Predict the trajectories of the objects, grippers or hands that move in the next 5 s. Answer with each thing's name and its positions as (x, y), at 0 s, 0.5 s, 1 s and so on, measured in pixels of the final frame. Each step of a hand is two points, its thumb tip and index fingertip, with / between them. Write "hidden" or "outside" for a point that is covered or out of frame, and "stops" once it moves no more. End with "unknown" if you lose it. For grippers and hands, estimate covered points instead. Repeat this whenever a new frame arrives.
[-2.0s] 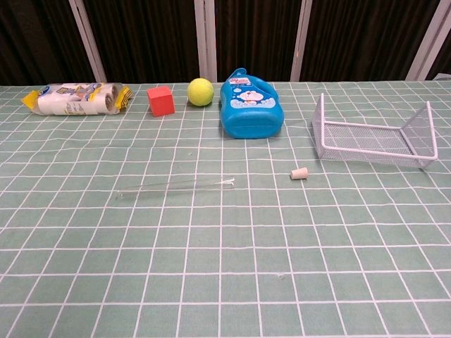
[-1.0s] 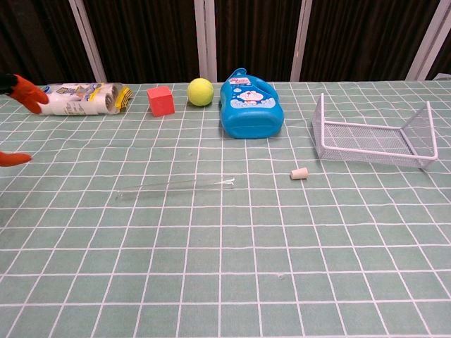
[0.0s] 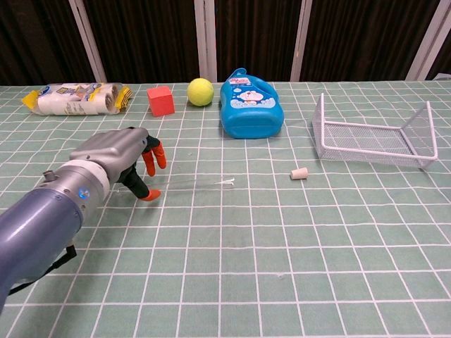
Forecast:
clear glass test tube: (175, 187) (175, 187) (175, 188) (174, 189) (171, 158) (158, 124) (136, 70) (118, 41) (110, 32) stops
left robot hand: (159, 193)/(163, 166) (167, 202)/(169, 181) (165, 198)/(168, 182) (163, 193)/(167, 182) (156, 165)/(161, 154) (140, 132)/(147, 120) (118, 79)/(126, 68) (98, 52)/(106, 41) (90, 44)/(98, 32) stops
right robot hand: outside outside outside outside outside outside (423, 172)/(401, 131) (334, 180)/(315, 149) (317, 177)/(304, 155) (313, 179)/(301, 160) (309, 179)/(300, 161)

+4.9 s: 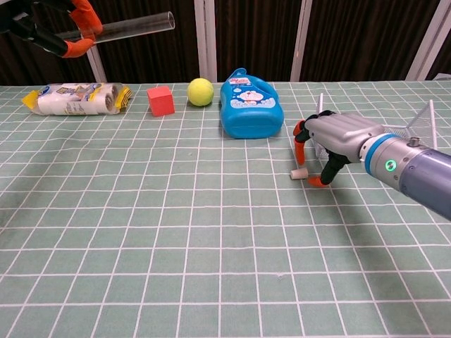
clear glass test tube: (111, 32) (110, 34) (106, 31) (103, 32) (103, 34) (104, 37) (103, 38) (103, 38) (108, 40) (134, 61) (166, 82)
small white stopper: (300, 174) (300, 174) (300, 174) (300, 174) (300, 174) (300, 174) (300, 174) (300, 174) (303, 162) (322, 125) (332, 74)
left robot hand: (92, 42)/(100, 32) (90, 44)/(98, 33) (86, 42)/(94, 31) (83, 43)/(91, 32) (83, 45)/(91, 34) (85, 47)/(92, 37) (85, 48)/(92, 38) (84, 49)/(92, 38) (88, 50)/(95, 40) (115, 73)/(121, 63) (150, 96)/(154, 87)
right robot hand: (310, 180)/(301, 163) (307, 174)/(299, 156) (305, 166)/(294, 144) (305, 161)/(293, 138) (310, 175)/(301, 155) (312, 180)/(304, 161) (309, 180)/(302, 164) (306, 181)/(302, 167) (309, 170)/(305, 155) (328, 133)/(325, 117) (339, 84)/(335, 65)

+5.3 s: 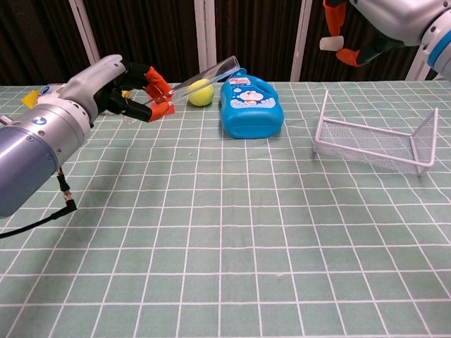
clear glass test tube: (182, 91) (190, 95) (196, 100) (193, 104) (191, 107) (193, 108) (195, 111) (199, 113) stops
small white stopper: (331, 44) (311, 50) (290, 64) (276, 69) (268, 73) (266, 78) (265, 79) (265, 83) (265, 84) (266, 82) (267, 86)
left robot hand: (168, 106)/(171, 96) (177, 109)/(178, 99) (184, 112)/(185, 103) (183, 116)/(184, 108) (180, 118)/(181, 111) (183, 120)/(184, 113) (185, 123)/(186, 115) (189, 125)/(190, 118) stops
right robot hand: (338, 54)/(335, 34) (319, 58)/(313, 40) (299, 71)/(293, 54) (285, 75)/(279, 59) (277, 79)/(270, 63) (276, 84)/(268, 69) (274, 86)/(267, 70) (275, 89)/(267, 74) (274, 90)/(267, 75) (276, 88)/(268, 73) (276, 91)/(269, 77)

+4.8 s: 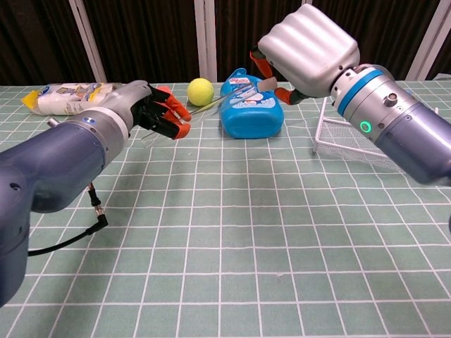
clear glass test tube: (199, 115) (202, 115) (205, 114) (208, 113) (208, 110) (208, 112) (204, 123) (202, 150) (201, 174) (195, 180) (184, 184)
small white stopper: (267, 85) (267, 87) (265, 88) (266, 88) (267, 84) (269, 108) (266, 122) (264, 154) (265, 184) (258, 191) (246, 191)
left robot hand: (188, 126)/(189, 119) (191, 125)/(192, 118) (195, 125)/(195, 118) (197, 123)/(198, 116) (198, 120)/(198, 113) (196, 118)/(196, 108) (191, 128)/(193, 117) (190, 154)/(194, 144) (192, 177)/(196, 167) (186, 184)/(191, 174) (174, 187)/(179, 176)
right robot hand: (276, 91)/(269, 76) (277, 92)/(268, 77) (275, 94)/(268, 79) (276, 93)/(268, 78) (279, 88)/(264, 70) (290, 90)/(272, 69) (306, 88)/(286, 65) (324, 70)/(306, 45) (339, 55)/(322, 29) (343, 52)/(326, 25) (344, 55)/(327, 28)

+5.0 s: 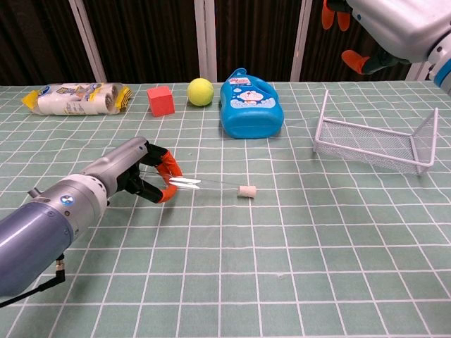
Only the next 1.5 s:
small white stopper: (247, 192) (238, 185) stops
left robot hand: (175, 187)/(180, 176) (159, 187)/(161, 166) (113, 138)/(112, 100) (8, 46)/(4, 4)
right robot hand: (344, 54)/(327, 27) (352, 61)/(333, 29) (385, 58)/(364, 9) outside

